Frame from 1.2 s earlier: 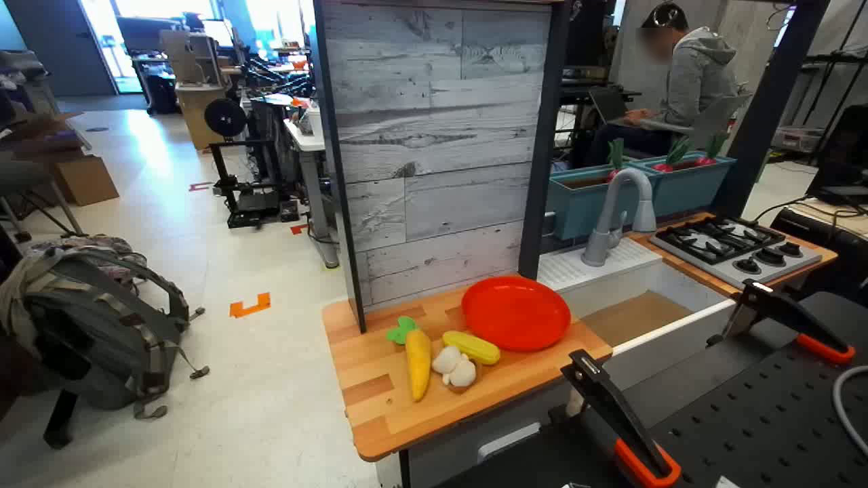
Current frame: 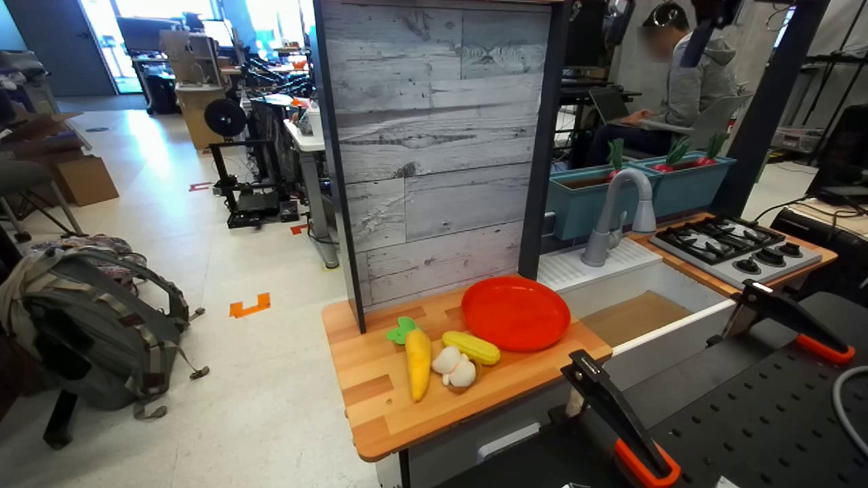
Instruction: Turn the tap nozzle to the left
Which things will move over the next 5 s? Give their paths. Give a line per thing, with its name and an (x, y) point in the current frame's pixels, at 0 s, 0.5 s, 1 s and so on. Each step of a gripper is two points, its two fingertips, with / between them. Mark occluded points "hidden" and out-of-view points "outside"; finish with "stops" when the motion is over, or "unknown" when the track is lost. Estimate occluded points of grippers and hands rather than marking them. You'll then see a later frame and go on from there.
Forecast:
gray toy tap nozzle: (620, 211) (620, 211) (620, 211) (620, 211) (620, 211) (620, 211) (616, 213) (607, 214) (599, 213) stops
gripper: (686, 66)/(617, 48) (678, 132)/(621, 124) (683, 172)/(628, 169) (687, 189)/(635, 187) (671, 197)/(621, 195) (654, 201)/(617, 200) (642, 206)/(629, 205) (621, 205)/(608, 203) (601, 202)/(588, 197) (594, 200)/(578, 191) (576, 186)/(539, 161)

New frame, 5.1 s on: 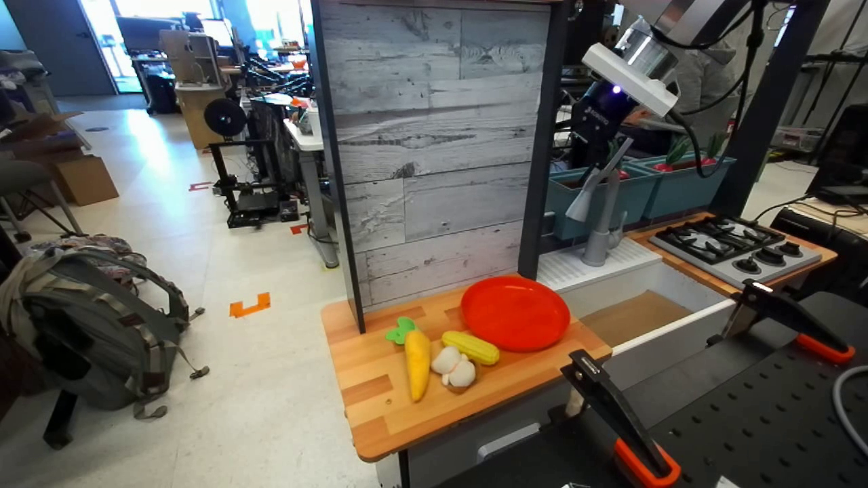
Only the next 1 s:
gripper: (577, 183)/(538, 155) (578, 179)/(539, 150) (612, 165)/(567, 135)

